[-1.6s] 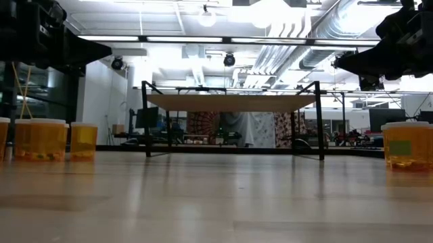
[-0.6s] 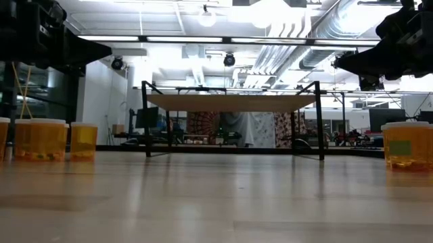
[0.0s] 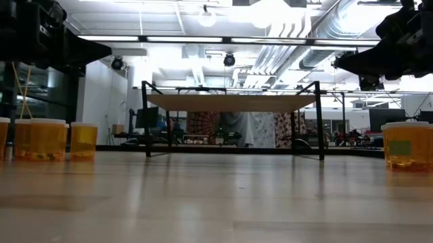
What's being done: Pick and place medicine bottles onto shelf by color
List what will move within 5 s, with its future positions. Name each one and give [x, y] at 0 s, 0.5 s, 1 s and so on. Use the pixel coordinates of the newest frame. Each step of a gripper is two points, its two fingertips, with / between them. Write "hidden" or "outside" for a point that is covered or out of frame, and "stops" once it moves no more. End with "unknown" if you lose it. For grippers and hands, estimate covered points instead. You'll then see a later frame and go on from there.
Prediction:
robot's right gripper: [336, 66]/[336, 66] [336, 66]/[336, 66] [336, 66]/[336, 66] [336, 66]/[336, 66] outside [330, 50]/[330, 52] [408, 99]/[427, 98] [395, 123]/[426, 122] [395, 127]/[427, 124] [403, 132]/outside [407, 136]/outside

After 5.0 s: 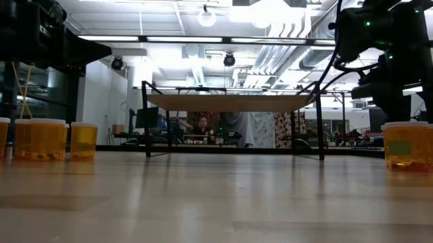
orange medicine bottle with white cap: hidden hidden [412, 122] [336, 49] [280, 47] [278, 71] [280, 80] [280, 86] [281, 90] stops
robot's right gripper: [407, 136]/outside [408, 138]/outside [410, 126]/[430, 120] [329, 37]/[339, 46] [274, 37]/[280, 40] [273, 71]/[281, 70] [274, 81]/[284, 80] [275, 85]/[286, 84] [275, 86]/[286, 85] [274, 87]/[288, 85] [277, 79]/[290, 78]

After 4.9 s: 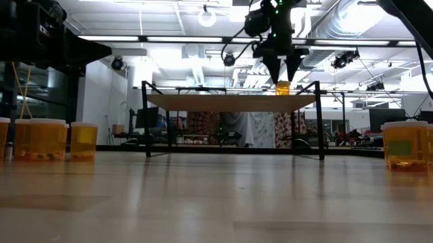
robot's left gripper: [111, 51]/[111, 51] [111, 51]/[111, 51] [111, 51]/[111, 51] [112, 44]/[112, 44] [120, 46]/[119, 40] [118, 84]/[125, 77] [94, 111]/[103, 110] [89, 119]/[98, 120] [88, 119]/[99, 120] [81, 127]/[93, 129] [86, 133]/[97, 135]
robot's right gripper: [276, 83]/[289, 82] [282, 35]/[292, 40] [300, 9]/[303, 25] [277, 12]/[275, 34] [277, 13]/[275, 33] [277, 12]/[275, 33] [277, 9]/[275, 30] stops

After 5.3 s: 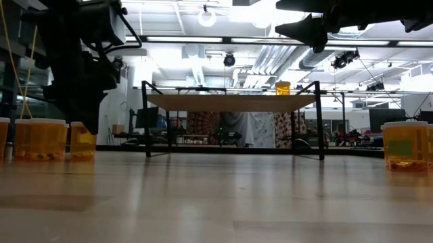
orange medicine bottle with yellow label: [83, 142] [100, 111] [150, 48] [178, 68] [179, 87] [179, 89] stops
robot's left gripper: [86, 133]/[95, 135] [107, 105]/[111, 101] [159, 31]/[163, 24] [183, 68]/[190, 67] [177, 85]/[185, 85] [177, 86]/[186, 85] [177, 82]/[188, 81] [184, 34]/[194, 27] [171, 5]/outside [150, 1]/outside [150, 1]/outside
robot's right gripper: [277, 7]/[275, 29] [277, 7]/[275, 29] [277, 7]/[275, 29] [277, 6]/[275, 29] [277, 6]/[275, 29] [277, 6]/[275, 29] [277, 6]/[275, 29] [277, 6]/[275, 29] [277, 5]/[275, 28] [289, 36]/[290, 57] [421, 66]/[423, 79]

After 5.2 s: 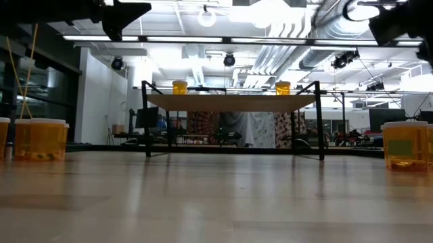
orange medicine bottle with white cap: [432, 147] [432, 147] [432, 147] [414, 124] [383, 86] [353, 48] [318, 50] [287, 76] [289, 85] [288, 88] [287, 89]
robot's right gripper: outside outside [430, 124]/outside outside outside [404, 61]/[402, 66] [287, 33]/[290, 35] [286, 76]/[290, 75] [286, 85]/[293, 84] [283, 86]/[292, 86] [284, 86]/[297, 86]

